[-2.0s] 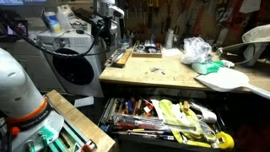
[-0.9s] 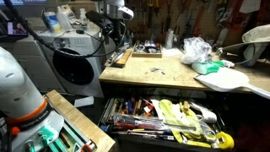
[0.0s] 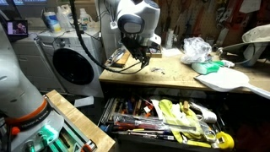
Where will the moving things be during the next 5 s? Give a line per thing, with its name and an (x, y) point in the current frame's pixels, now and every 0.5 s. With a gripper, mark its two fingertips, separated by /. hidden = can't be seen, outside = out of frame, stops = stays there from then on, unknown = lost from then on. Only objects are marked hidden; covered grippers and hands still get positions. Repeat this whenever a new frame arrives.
small grey crumpled scrap: (157, 69) (157, 69) (157, 69) hidden hidden hidden (155, 71) (156, 68) (156, 59) hidden hidden
gripper: (142, 67)/(134, 59) (146, 71)/(139, 62) (148, 72)/(140, 63) (151, 73)/(144, 64) (152, 74)/(147, 66) (153, 73)/(149, 67) (152, 70)/(151, 70) (153, 68)/(153, 68) (151, 58)/(151, 58) (141, 53)/(141, 53) (136, 51)/(136, 51)

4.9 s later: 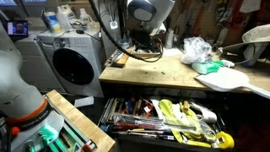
gripper: (136, 51)/(136, 51) (135, 49)/(135, 49) (123, 39)/(123, 39) (121, 38)/(121, 38) (119, 39)/(119, 39) (120, 40)/(120, 40) (121, 41)/(121, 41) (122, 41)/(121, 41) (124, 40)/(119, 36) (132, 41)/(123, 36) (137, 45)/(127, 41)

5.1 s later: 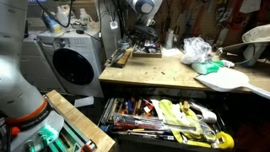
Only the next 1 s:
gripper: (138, 45)/(127, 41) (142, 42)/(129, 38) (137, 36)/(123, 33)

